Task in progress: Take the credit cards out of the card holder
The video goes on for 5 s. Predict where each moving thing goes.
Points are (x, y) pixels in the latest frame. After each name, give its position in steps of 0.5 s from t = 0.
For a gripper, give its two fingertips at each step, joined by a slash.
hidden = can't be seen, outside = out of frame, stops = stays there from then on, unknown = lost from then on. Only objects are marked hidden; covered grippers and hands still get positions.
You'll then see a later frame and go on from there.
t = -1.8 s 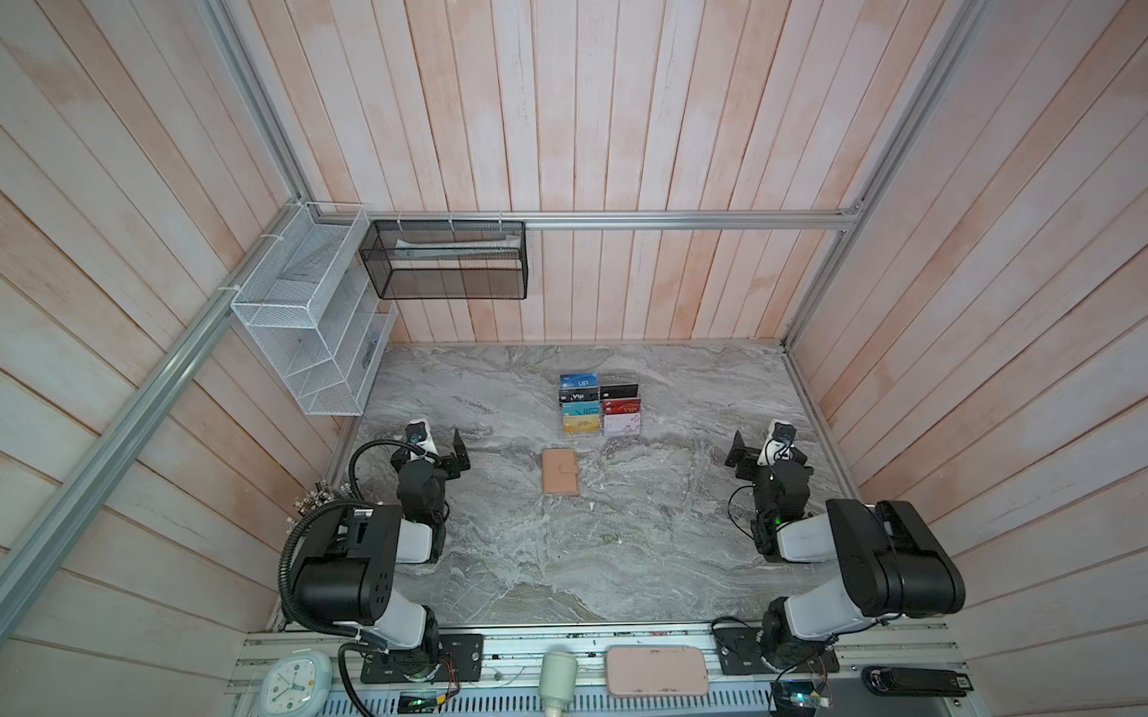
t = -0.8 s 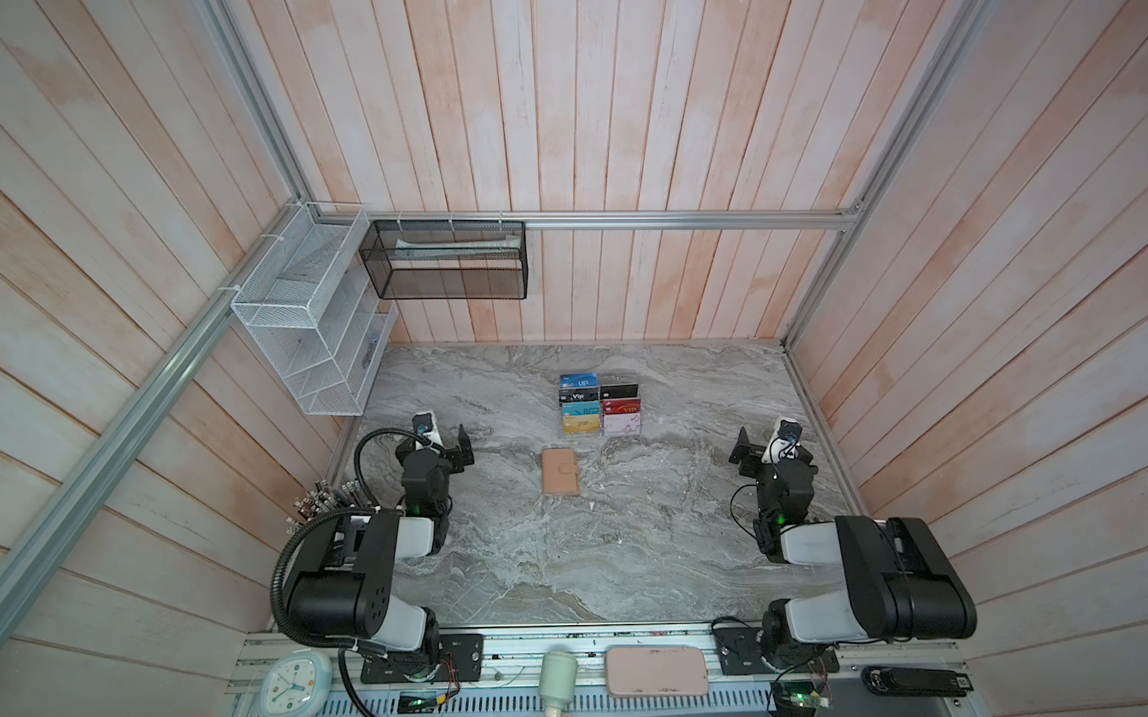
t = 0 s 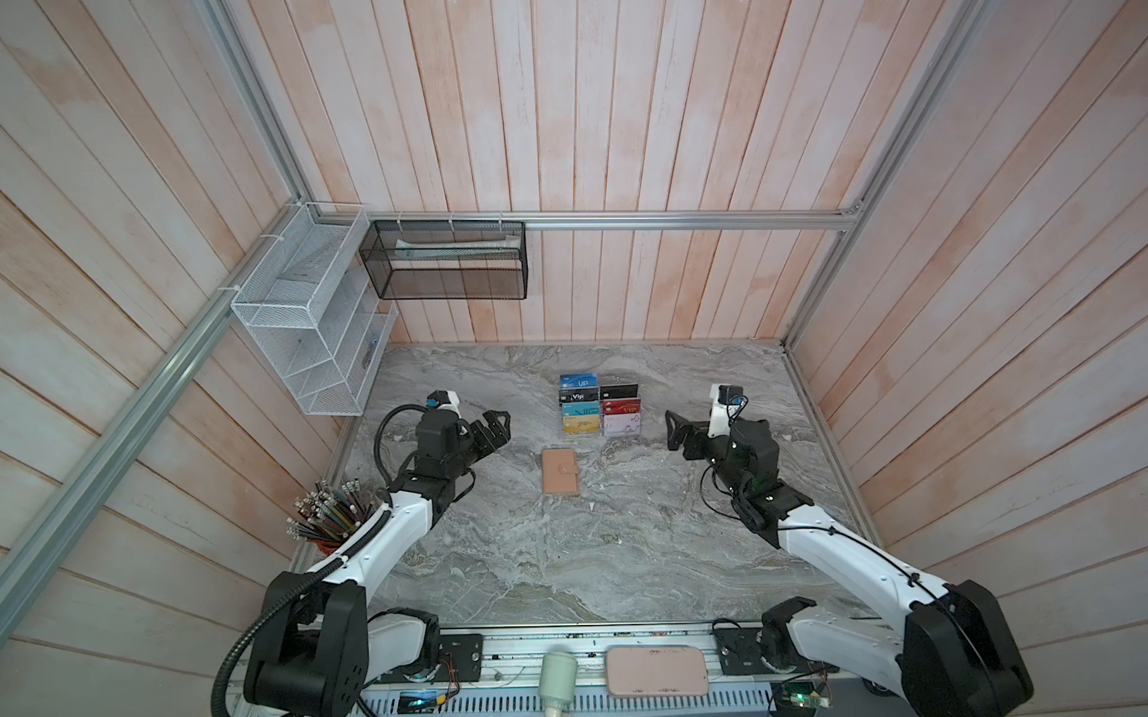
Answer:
tan leather card holder: (560, 471) (560, 471) (560, 471) (560, 471) (556, 471) (553, 471) (549, 471) (546, 469) (543, 467) (552, 460) (570, 445)
robot's left gripper: (476, 435)/(508, 415) (518, 479)/(537, 453) (528, 483)/(546, 456) (530, 478)/(548, 450) (533, 479)/(550, 451) (535, 479)/(549, 455) (536, 480)/(547, 463) (536, 481)/(545, 467) (538, 474)/(542, 469) (540, 471)/(542, 468) (561, 454)/(565, 453)
robot's right gripper: (669, 412)/(710, 411) (596, 456)/(626, 456) (562, 466)/(588, 466) (556, 471)/(580, 470) (553, 475)/(577, 474) (547, 474)/(569, 475) (545, 471)/(566, 473) (540, 471)/(560, 474) (540, 472)/(561, 475) (549, 462)/(576, 462) (587, 429)/(627, 430)

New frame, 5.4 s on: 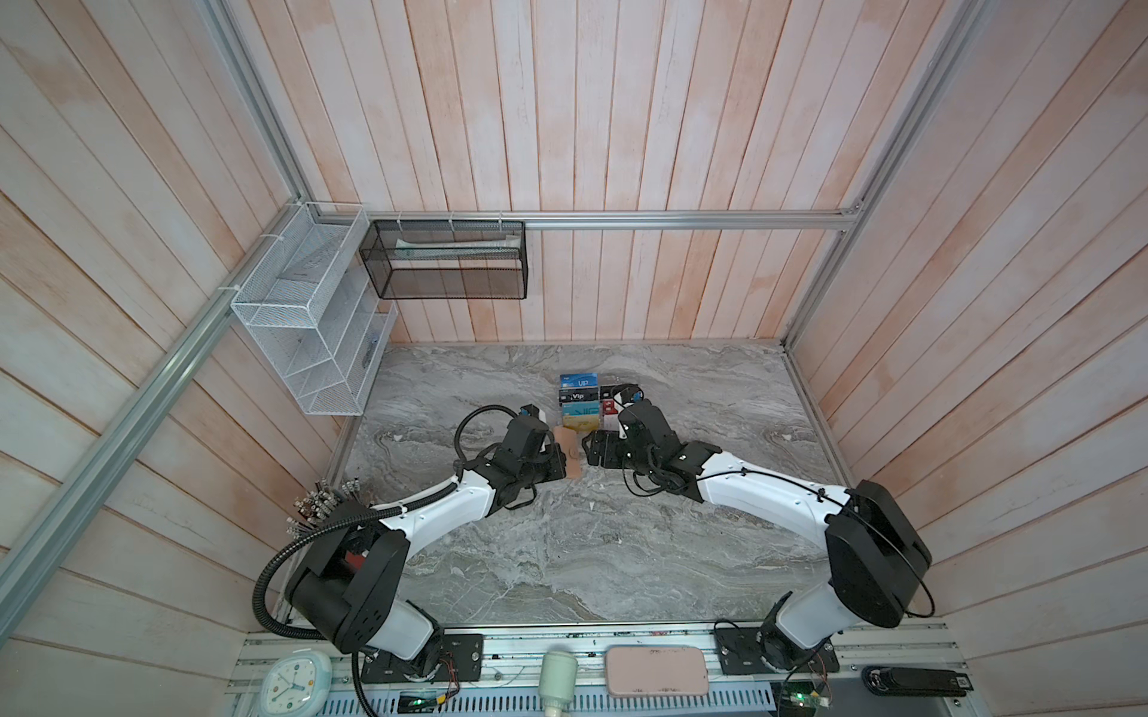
robot's right gripper: (584, 441)/(619, 443) (573, 453)/(599, 454) (570, 446)/(590, 448) (570, 450)/(582, 451) (569, 451)/(575, 452) (572, 452)/(574, 452) (572, 452)/(573, 452) (574, 451)/(575, 451) (583, 454)/(584, 454) (589, 457)/(590, 457) (600, 464)/(601, 464)

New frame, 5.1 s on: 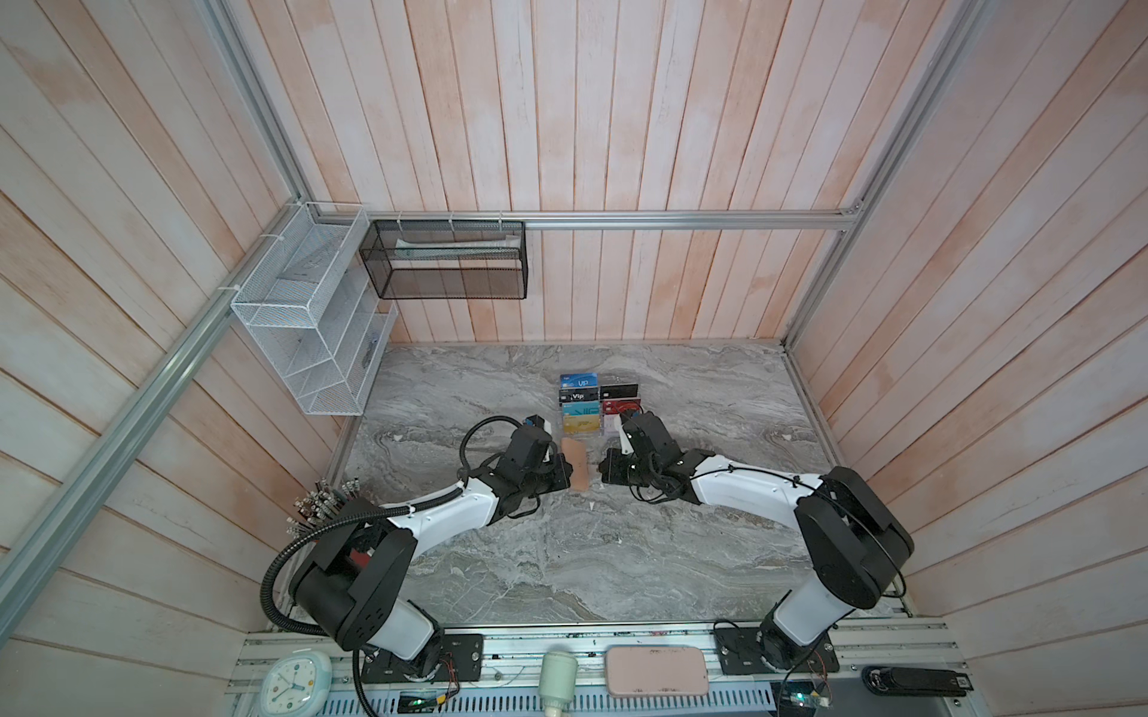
robot's left gripper: (566, 470)/(570, 469) (566, 475)/(572, 474) (559, 479)/(572, 476) (558, 475)/(575, 470) (561, 477)/(582, 470) (568, 481)/(591, 471) (550, 482)/(574, 465) (531, 483)/(556, 460) (531, 487)/(554, 463) (522, 492)/(544, 466) (527, 494)/(547, 468)
robot's right gripper: (600, 466)/(601, 467) (602, 473)/(603, 473) (605, 474)/(606, 474) (606, 475)/(607, 475) (608, 474)/(614, 475) (604, 465)/(621, 467) (590, 456)/(617, 463) (567, 471)/(594, 477) (565, 488)/(594, 494) (555, 484)/(584, 490) (550, 479)/(579, 485)

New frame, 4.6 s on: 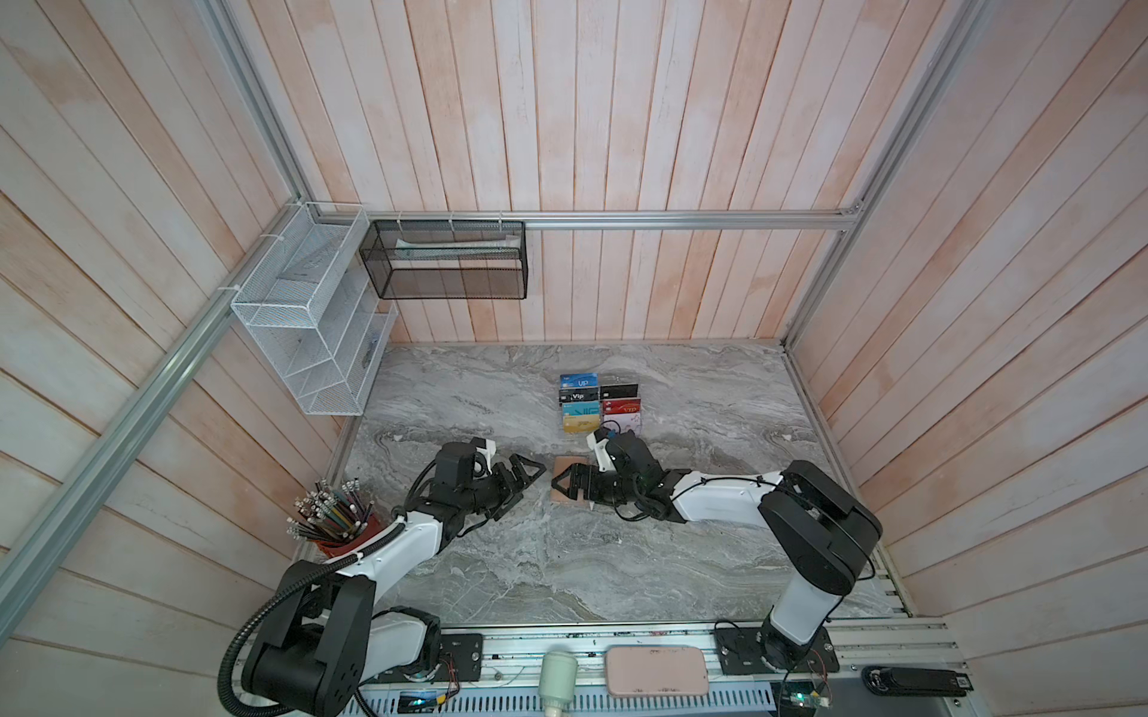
robot's left gripper: (522, 494)/(544, 468) (526, 494)/(546, 468) (516, 496)/(533, 467) (513, 505)/(527, 476) (513, 507)/(526, 477) (515, 493)/(525, 463) (529, 490)/(539, 462) (532, 482)/(541, 458) (534, 486)/(541, 471) (533, 493)/(540, 481) (530, 500)/(535, 493)
robot's right gripper: (553, 483)/(583, 489) (549, 478)/(578, 484) (534, 461)/(562, 467) (516, 456)/(543, 463) (515, 459)/(540, 469) (513, 454)/(538, 466) (512, 452)/(537, 464) (512, 451)/(537, 464) (513, 452)/(538, 465) (517, 454)/(542, 468) (525, 454)/(550, 467)

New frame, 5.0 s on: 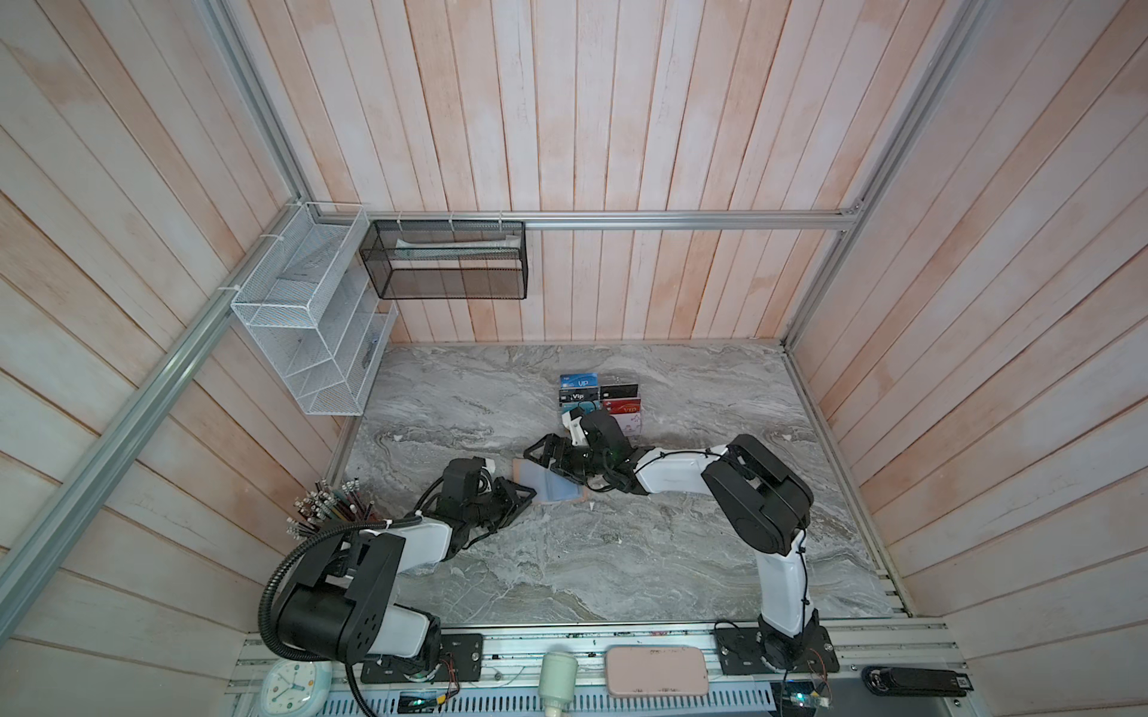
robot's right gripper: (525, 454)/(550, 467) (542, 465)/(569, 476) (547, 469)/(574, 480) (552, 471)/(580, 481) (544, 471)/(572, 481) (530, 468)/(558, 478) (511, 463)/(537, 474) (506, 469)/(531, 481) (514, 461)/(536, 475) (523, 460)/(543, 476) (543, 459)/(567, 472)

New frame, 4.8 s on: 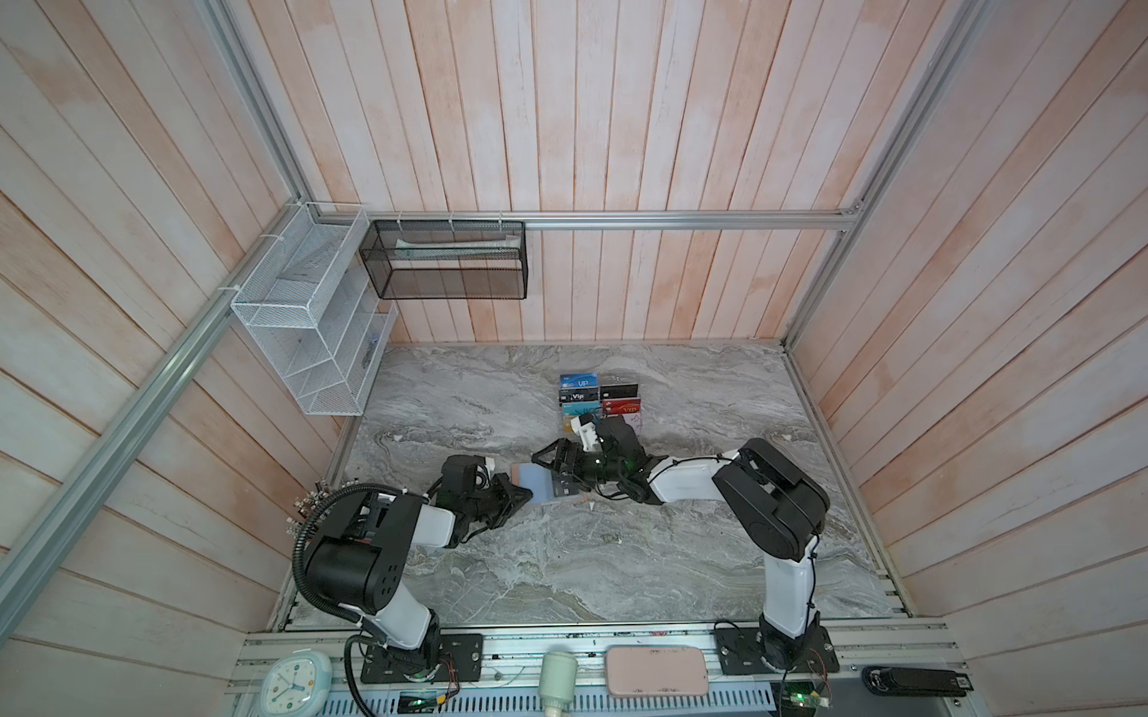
robot's left gripper: (531, 494)/(532, 494) (531, 494)/(532, 494) (531, 486)/(533, 483) (529, 475)/(539, 459) (540, 477)/(556, 449) (544, 487)/(561, 458) stops
robot's right gripper: (534, 458)/(555, 473) (550, 460)/(576, 470) (558, 465)/(583, 474) (562, 466)/(584, 475) (565, 468)/(585, 477) (566, 469)/(585, 477) stops

